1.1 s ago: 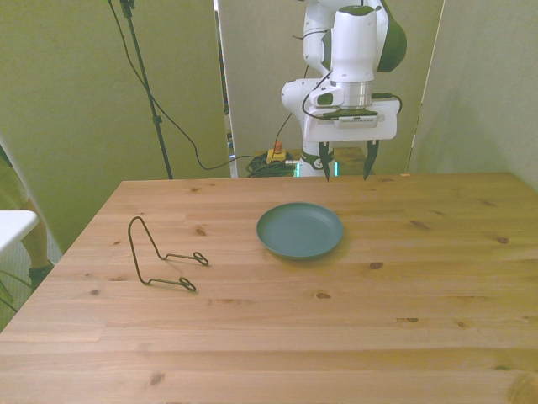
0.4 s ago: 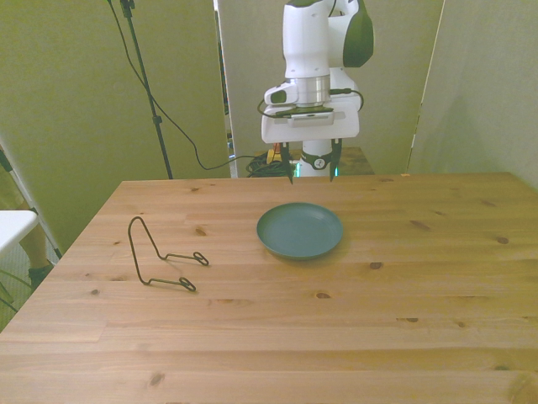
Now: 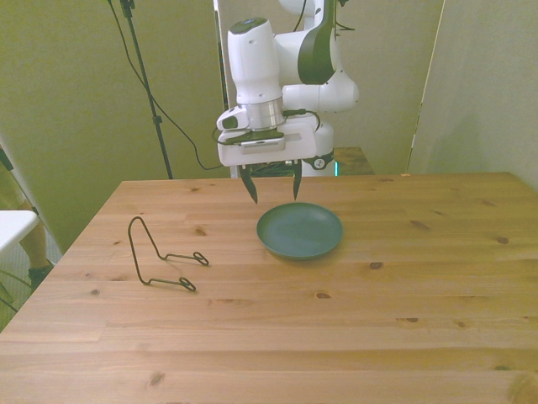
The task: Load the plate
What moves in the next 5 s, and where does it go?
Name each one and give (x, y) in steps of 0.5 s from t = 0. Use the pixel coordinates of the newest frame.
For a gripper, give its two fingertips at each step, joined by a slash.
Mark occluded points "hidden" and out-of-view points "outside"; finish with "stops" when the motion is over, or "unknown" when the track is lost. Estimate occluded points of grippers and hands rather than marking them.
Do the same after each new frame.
dark green plate: (300, 231) (300, 231) (300, 231) (300, 231) (301, 231) (305, 228) (305, 222) (267, 187) (199, 161) (157, 166) (146, 172)
robot gripper: (256, 204)/(295, 200) (240, 214)/(276, 207) (245, 226)/(279, 217) (254, 233)/(287, 222) (260, 233)/(282, 226) (264, 230)/(276, 227) (264, 221)/(268, 221) (227, 172)/(231, 172) (163, 132)/(167, 133) (123, 131)/(127, 133) (119, 129)/(123, 132)

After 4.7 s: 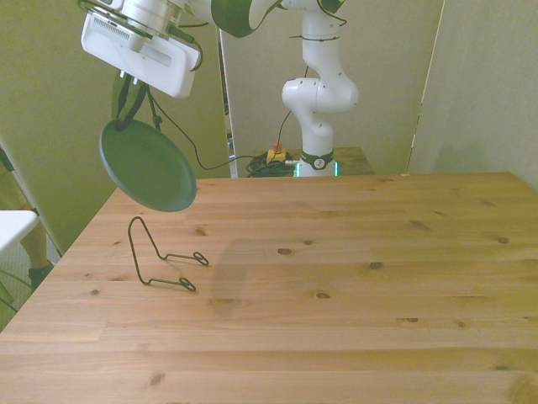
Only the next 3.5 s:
dark green plate: (148, 165) (145, 175) (148, 192) (141, 211) (143, 222) (145, 230) (150, 234) (155, 238)
robot gripper: (115, 129)/(119, 130) (120, 129)/(124, 132) (126, 144)/(129, 147) (124, 161)/(128, 164) (126, 172)/(130, 175) (129, 182)/(132, 185) (129, 182)/(136, 189) (128, 178)/(140, 193)

